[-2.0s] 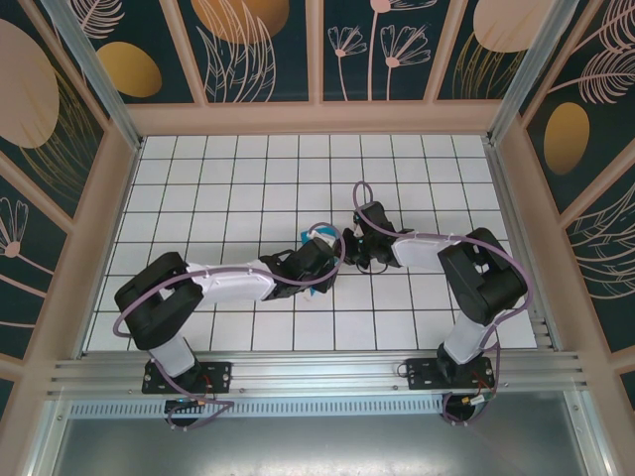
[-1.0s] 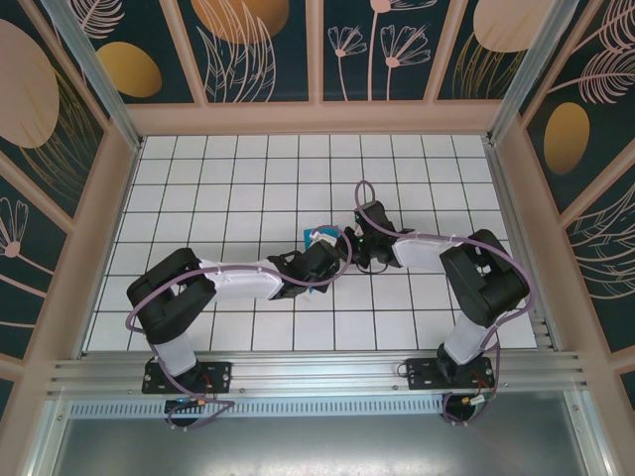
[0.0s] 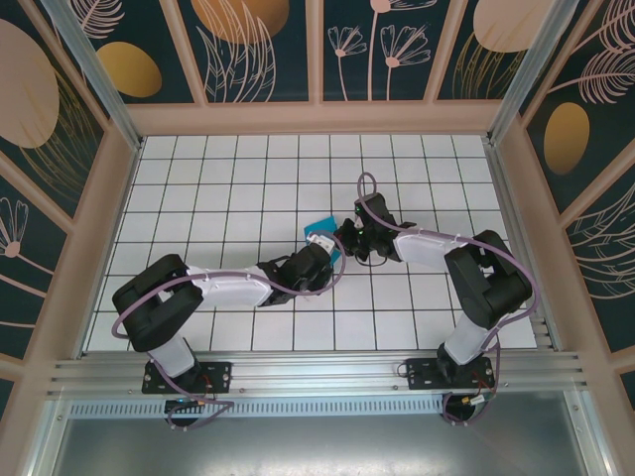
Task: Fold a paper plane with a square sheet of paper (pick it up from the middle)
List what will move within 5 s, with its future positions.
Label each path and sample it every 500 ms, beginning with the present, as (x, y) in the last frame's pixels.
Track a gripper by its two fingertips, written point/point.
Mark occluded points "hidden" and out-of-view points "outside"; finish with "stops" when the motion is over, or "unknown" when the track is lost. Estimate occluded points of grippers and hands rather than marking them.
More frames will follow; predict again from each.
robot's left gripper: (312, 262)/(326, 269) (316, 262)/(322, 266) (320, 264)/(321, 265) (321, 267)/(322, 268) (322, 264)/(323, 264) (319, 266)/(319, 266) (315, 266)/(316, 266) (319, 268)/(319, 268) (314, 267)/(315, 267) stops
robot's right gripper: (332, 243)/(332, 243) (331, 243)/(332, 243) (330, 240)/(334, 243) (338, 231)/(347, 237) (344, 248)/(344, 249) (336, 252)/(337, 252) (336, 252)/(337, 253) (335, 253)/(335, 253) (334, 253)/(335, 253) (332, 252)/(333, 253) (329, 243)/(330, 244)

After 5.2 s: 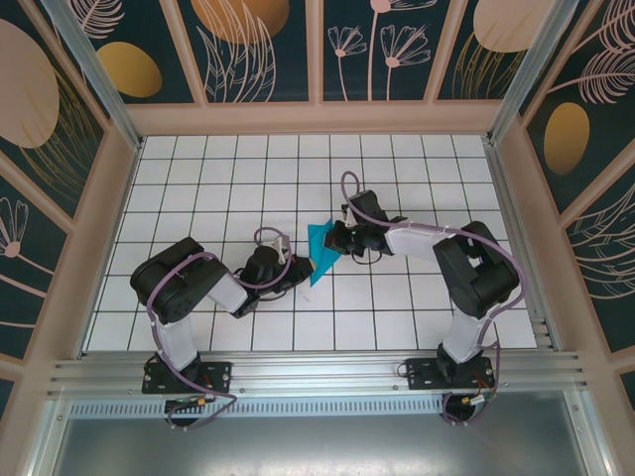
robot's left gripper: (313, 265)/(313, 265) (312, 265)/(313, 265) (311, 265)/(314, 263) (302, 261)/(310, 257) (304, 250)/(313, 246) (308, 253)/(310, 252) stops
robot's right gripper: (326, 244)/(326, 245) (320, 245)/(321, 246) (320, 248)/(321, 249) (320, 249)/(321, 249) (320, 249)/(321, 249) (320, 249)/(321, 249) (320, 245)/(320, 246) (315, 253)/(315, 253) (317, 259)/(318, 259) (314, 262)/(314, 262) (314, 266)/(315, 267)

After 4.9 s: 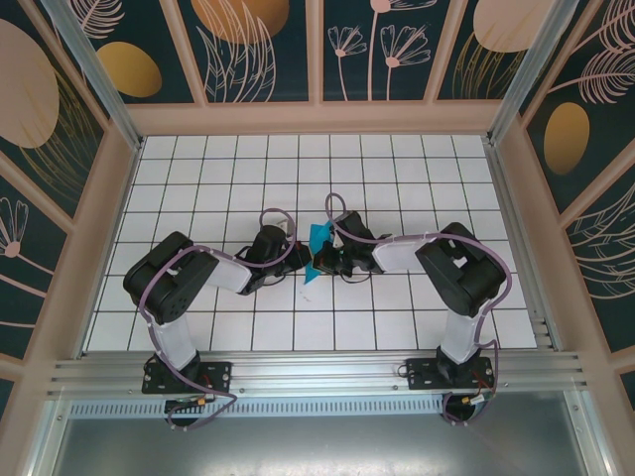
robot's right gripper: (314, 266)/(315, 267) (313, 274)/(313, 274) (310, 270)/(310, 270) (308, 272)/(309, 273) (308, 272)/(309, 272) (305, 277)/(306, 277) (314, 269)/(315, 269) (306, 275)/(307, 275) (305, 275)/(306, 275) (321, 256)/(321, 256) (322, 236)/(322, 236)

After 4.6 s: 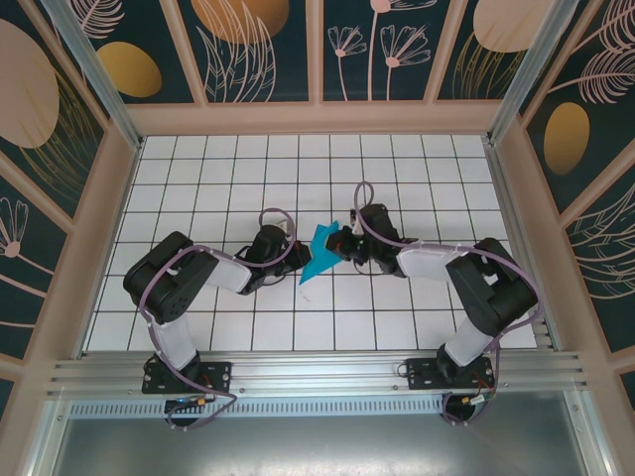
robot's right gripper: (325, 246)/(325, 246) (322, 238)/(323, 239) (323, 245)/(323, 245) (329, 239)/(329, 240) (331, 228)/(332, 229) (333, 232)/(334, 232) (335, 232)/(335, 232) (336, 224)/(336, 224) (337, 231)/(338, 232) (341, 224)/(342, 225) (342, 228)/(343, 228)

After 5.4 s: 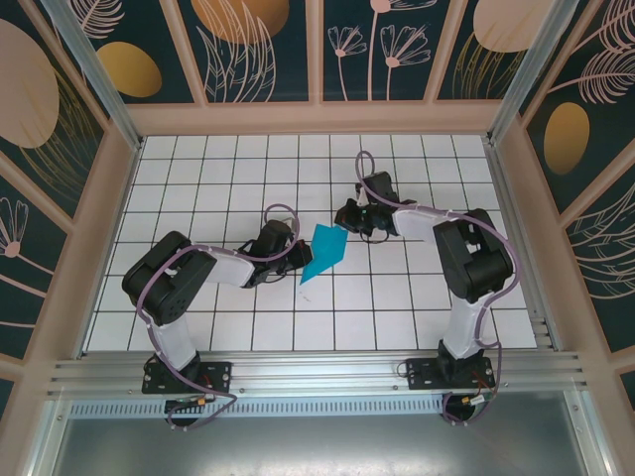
blue folded paper: (325, 250) (322, 254) (319, 258) (318, 260) (318, 261) stops
robot's left gripper: (309, 254)/(309, 254) (308, 255)/(308, 255) (303, 264)/(304, 263) (303, 264)/(304, 264) (304, 265)/(305, 265) (305, 266)/(306, 266) stops
robot's right gripper: (336, 221)/(337, 221) (336, 230)/(339, 232) (346, 242)/(353, 247) (336, 250)/(343, 255) (333, 249)/(340, 254) (333, 250)/(340, 255) (333, 262)/(342, 267) (335, 264)/(344, 270) (330, 263)/(339, 269) (328, 256)/(336, 263) (326, 254)/(333, 260)

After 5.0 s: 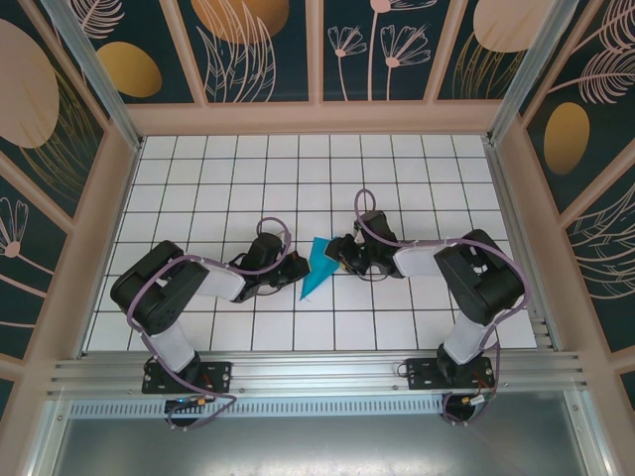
blue folded paper: (321, 264) (322, 263) (332, 245) (371, 216) (363, 238) (352, 257) (339, 263) (329, 263) stops
robot's left gripper: (309, 268)/(309, 268) (311, 271)/(311, 270) (306, 264)/(315, 259) (287, 257)/(297, 252) (270, 251)/(282, 247) (256, 255)/(268, 250) (253, 257)/(266, 252) (261, 268)/(274, 262) (275, 268)/(287, 263) (284, 268)/(295, 264) (292, 270)/(303, 266)
robot's right gripper: (326, 253)/(334, 260) (325, 254)/(328, 257) (333, 246)/(333, 247) (379, 200)/(380, 200) (374, 223)/(375, 222) (342, 248)/(344, 246) (320, 258)/(331, 253) (307, 247)/(322, 245) (332, 264)/(333, 264) (339, 266)/(340, 267) (344, 275)/(345, 275)

